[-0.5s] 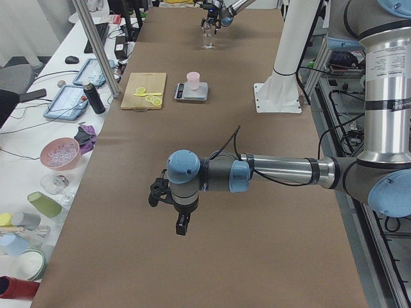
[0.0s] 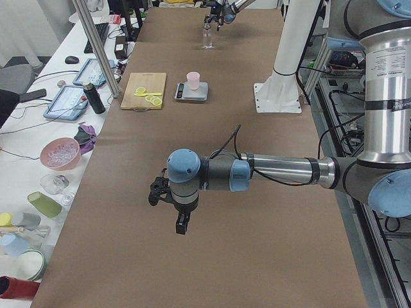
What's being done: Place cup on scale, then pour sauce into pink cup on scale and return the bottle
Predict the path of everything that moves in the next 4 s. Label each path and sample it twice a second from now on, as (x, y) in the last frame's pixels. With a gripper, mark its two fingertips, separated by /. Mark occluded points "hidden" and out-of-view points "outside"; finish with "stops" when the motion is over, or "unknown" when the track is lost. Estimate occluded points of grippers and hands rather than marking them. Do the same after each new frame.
robot's right gripper: (217, 31)/(207, 30) (212, 20)/(203, 19) (192, 11)/(187, 10) (178, 8)/(176, 5) (176, 5)/(175, 0) outside outside outside (200, 1)/outside

